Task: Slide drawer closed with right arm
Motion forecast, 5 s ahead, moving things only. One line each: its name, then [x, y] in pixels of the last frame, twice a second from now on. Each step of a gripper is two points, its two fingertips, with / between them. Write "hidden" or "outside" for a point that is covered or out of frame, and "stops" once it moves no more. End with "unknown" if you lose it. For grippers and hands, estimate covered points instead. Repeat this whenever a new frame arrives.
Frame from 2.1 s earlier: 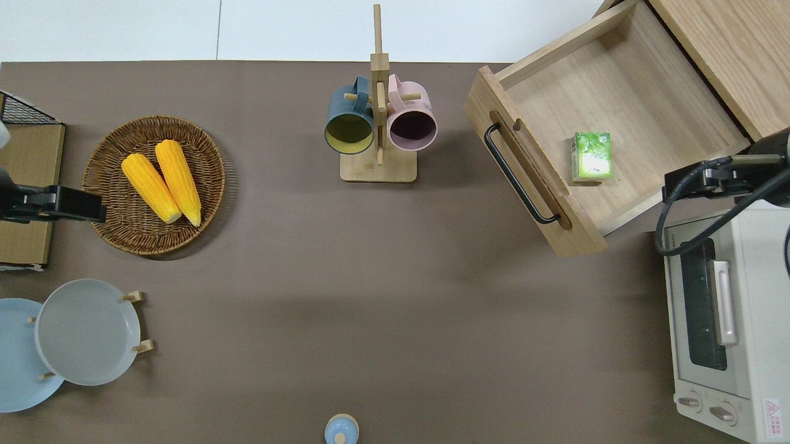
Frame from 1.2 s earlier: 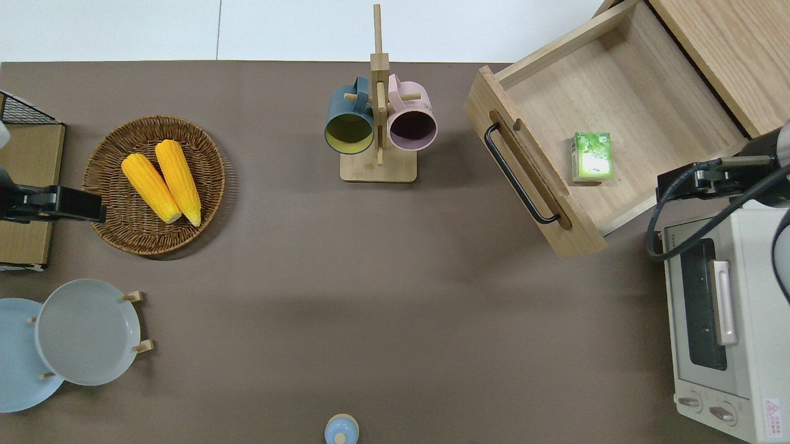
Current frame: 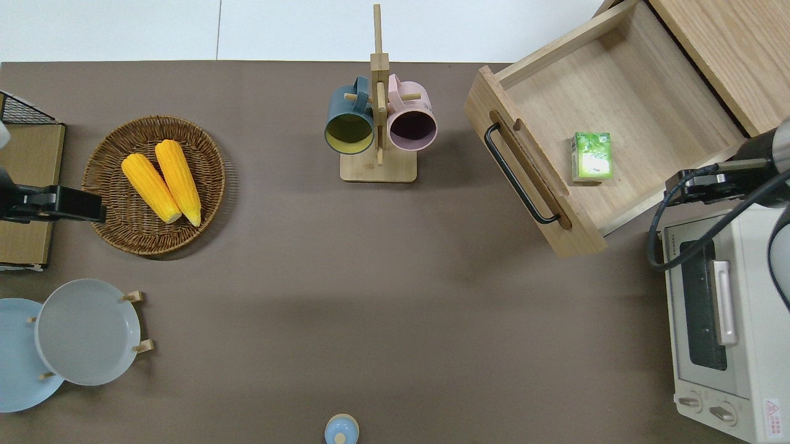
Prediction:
robot's right gripper: [709, 197]/[673, 199] [692, 203]/[691, 203] [697, 205]/[696, 205] [647, 214]/[646, 214] [583, 226]/[583, 226] [511, 223]/[511, 223] [480, 222]/[479, 221] [484, 221]/[483, 221] [483, 215]/[482, 215] [482, 200]/[481, 200] [489, 182]/[488, 181]

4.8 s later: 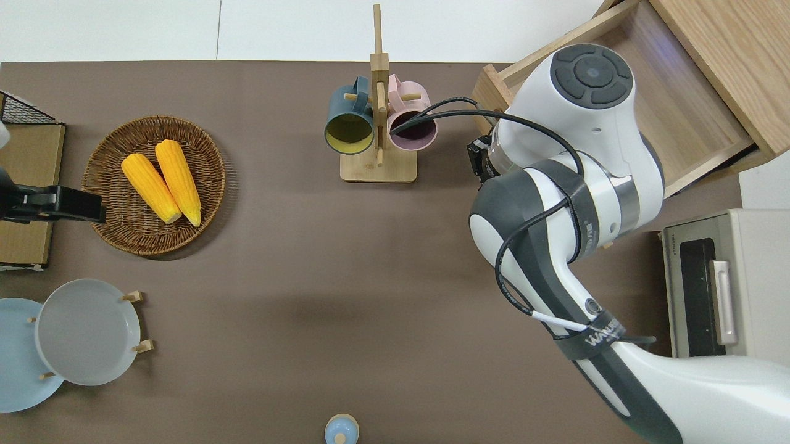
wooden drawer with black handle: [610, 125] [631, 112] [654, 98] [678, 84] [698, 73] [710, 67] [716, 64] [721, 61] stops
robot's right gripper: [487, 191]/[487, 190] [502, 165]/[502, 165] [536, 152]/[536, 152] [559, 137]/[558, 136] [589, 119]/[588, 119] [612, 113]/[612, 112] [633, 111]/[632, 111] [632, 112]/[632, 111] [631, 112]/[631, 112] [588, 138]/[588, 138] [566, 169]/[565, 169]

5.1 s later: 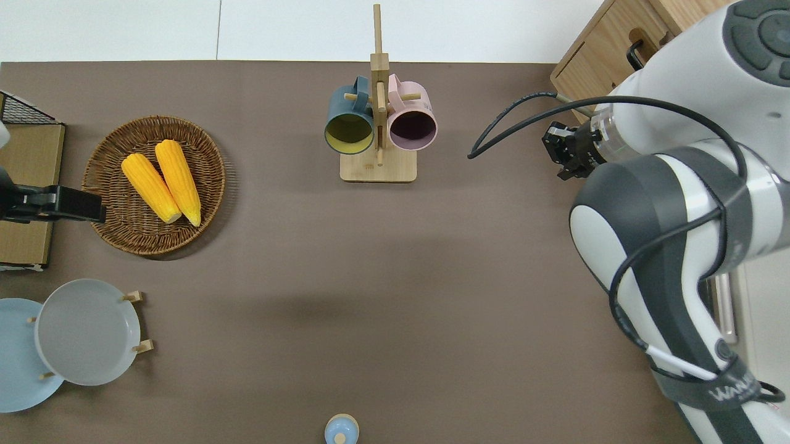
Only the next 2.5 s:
robot's right gripper: [568, 172]/[567, 172] [610, 195]/[609, 195] [668, 206]/[668, 206] [673, 206]/[669, 207] [723, 193]/[682, 199] [731, 187]/[666, 197]

